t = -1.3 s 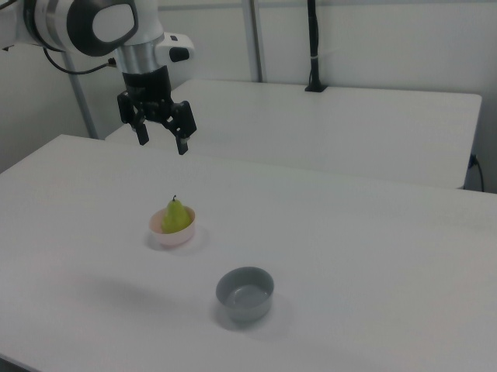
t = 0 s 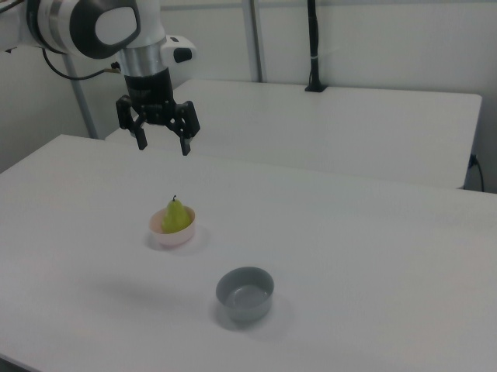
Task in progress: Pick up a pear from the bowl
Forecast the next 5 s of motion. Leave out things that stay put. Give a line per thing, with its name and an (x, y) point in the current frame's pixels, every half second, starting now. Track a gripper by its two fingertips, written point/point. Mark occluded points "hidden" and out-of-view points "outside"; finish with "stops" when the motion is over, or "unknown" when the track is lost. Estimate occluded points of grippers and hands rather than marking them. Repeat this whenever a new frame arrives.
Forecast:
green pear: (175, 219) (175, 219) (175, 219) (176, 219) (176, 219) (176, 217) (175, 214) (175, 212) (191, 210) (218, 209) (246, 208)
gripper: (186, 152)/(147, 147) (182, 167)/(142, 167) (188, 185)/(153, 185) (184, 201)/(155, 197) (187, 213)/(158, 208) (189, 218)/(161, 213) (188, 222)/(166, 219) (188, 220)/(166, 216) (186, 204)/(164, 201) (206, 185)/(183, 184) (256, 198)/(229, 198)

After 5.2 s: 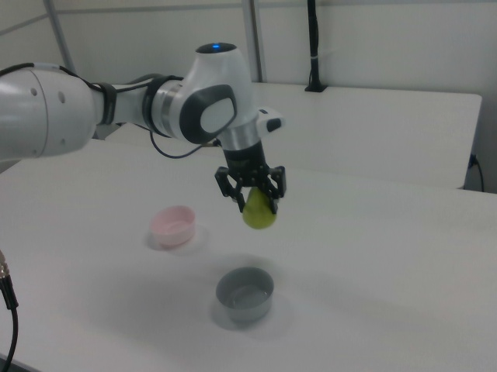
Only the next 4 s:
green pear: (259, 207) (273, 224) (287, 242) (300, 257) stops
gripper: (274, 210)/(246, 210) (311, 245)/(282, 243) (317, 258)/(288, 256) (317, 259)/(287, 257) (321, 246)/(284, 242) (274, 199)/(236, 197) (204, 163)/(166, 160) (180, 157)/(144, 150) (187, 155)/(152, 148)

